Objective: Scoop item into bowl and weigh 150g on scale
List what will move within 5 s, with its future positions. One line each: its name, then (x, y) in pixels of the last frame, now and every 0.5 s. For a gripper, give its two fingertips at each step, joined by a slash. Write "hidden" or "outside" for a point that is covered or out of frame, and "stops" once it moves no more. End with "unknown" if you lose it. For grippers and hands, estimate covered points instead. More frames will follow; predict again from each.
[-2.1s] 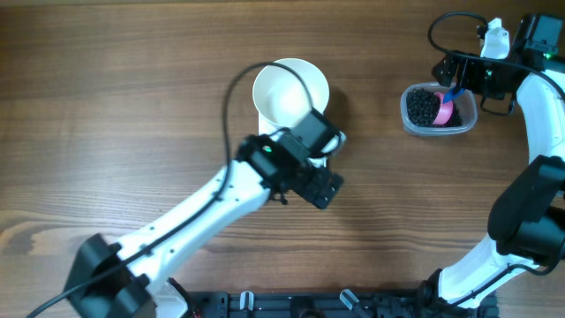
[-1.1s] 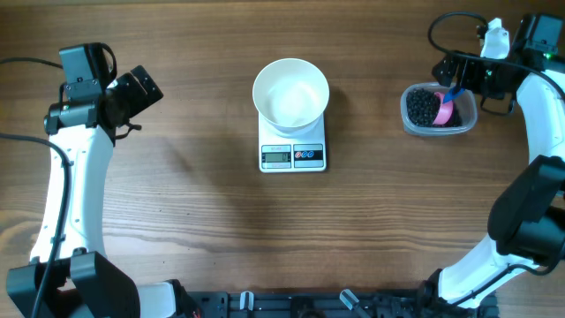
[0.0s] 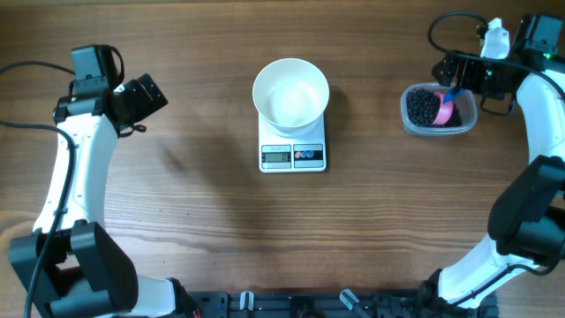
robot's left gripper: (119, 119)/(157, 95) (134, 140)/(171, 117) (224, 139)/(262, 148) (243, 106)/(284, 108) (249, 116)/(290, 120) (244, 86)/(289, 89) (261, 122)/(302, 124) (252, 110)/(295, 110) (229, 155)/(272, 170) (233, 155)/(273, 174) (244, 144)/(263, 183)

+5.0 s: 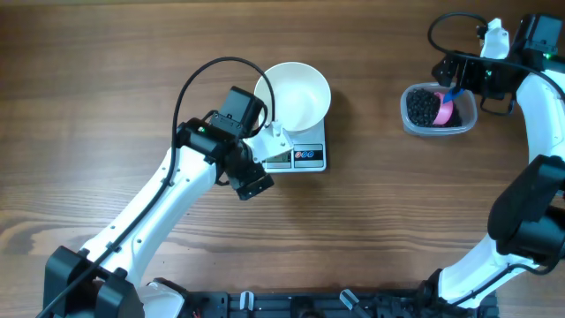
robot's left gripper: (244, 144)/(263, 183) (255, 153)/(271, 192) (248, 150)/(280, 175) (243, 149)/(280, 166) (246, 151)/(283, 172) stops
robot's right gripper: (434, 71)/(470, 80) (434, 71)/(470, 80) (434, 71)/(470, 80) (434, 71)/(470, 80) (434, 71)/(470, 80) (434, 71)/(470, 80) (434, 71)/(470, 80) (436, 83)/(469, 95) (448, 91)/(460, 96) (454, 91)/(454, 92) (447, 89)/(448, 89)

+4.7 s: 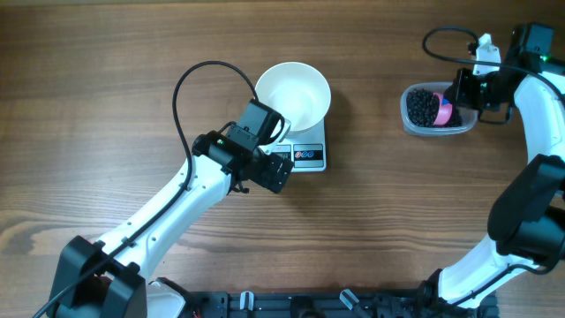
pink scoop with blue handle: (444, 108) (444, 107) (444, 107) (446, 107) (448, 104) (450, 95) (428, 86) (331, 87) (300, 78) (298, 65) (300, 73)
robot's right gripper: (445, 96)/(446, 96) (451, 93)/(452, 93) (454, 95)/(454, 95) (458, 95)/(459, 96) (474, 96)/(474, 96) (498, 89)/(498, 90) (458, 77)/(458, 77) (352, 69)/(352, 69) (318, 62)/(318, 62) (314, 56)/(315, 55) (315, 69)/(315, 69)

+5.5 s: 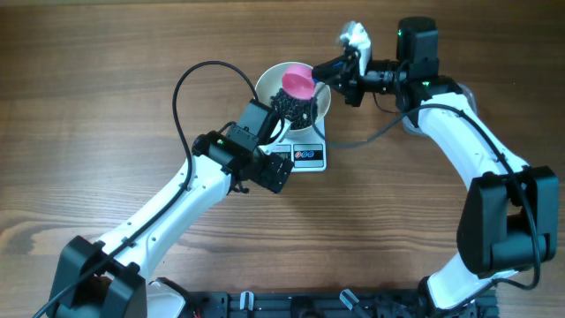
pink scoop with blue handle: (301, 80) (374, 80) (447, 79) (443, 95) (456, 95) (462, 102) (459, 110) (460, 111) (456, 117) stops
robot's right gripper: (313, 72)/(314, 72) (370, 52)/(370, 52) (474, 73)/(474, 73) (475, 90)/(475, 90) (492, 77)/(492, 78) (460, 89)/(462, 89) (468, 101)/(472, 101) (470, 103)/(471, 104) (461, 99)/(482, 100) (542, 121)/(560, 141) (470, 142)/(471, 160)

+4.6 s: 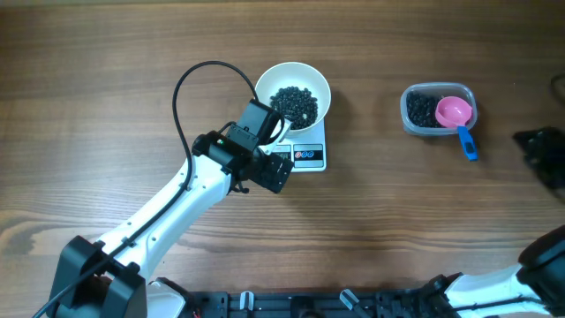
pink scoop with blue handle: (456, 120) (454, 119) (454, 119) (453, 114) (451, 106) (458, 85) (471, 76) (460, 105) (453, 103) (445, 104) (445, 102)
robot's right gripper: (517, 134)/(528, 153) (474, 139)/(474, 156) (464, 151)/(464, 176) (458, 138)/(449, 162) (448, 137)/(448, 138) (470, 102)/(470, 103) (476, 97)/(478, 98) (477, 107)/(479, 107) (464, 110)/(466, 110) (459, 108)/(460, 109) (454, 97)/(462, 98)

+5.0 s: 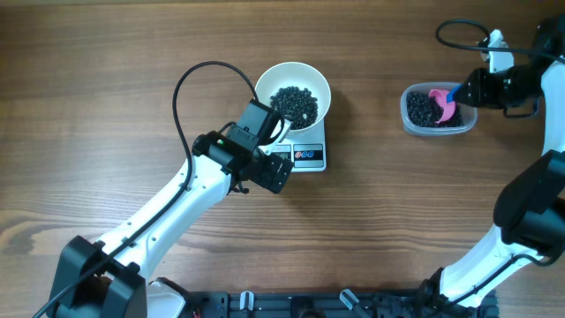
robot's right gripper: (454, 97)/(462, 98) (453, 86)/(466, 87) (452, 92)/(464, 92) (451, 95)/(459, 94) (455, 94)/(456, 94) (452, 104)/(452, 104) (450, 105)/(451, 105) (450, 105)/(450, 105) (444, 100)/(444, 100) (465, 95)/(466, 96) (477, 90)/(477, 90)

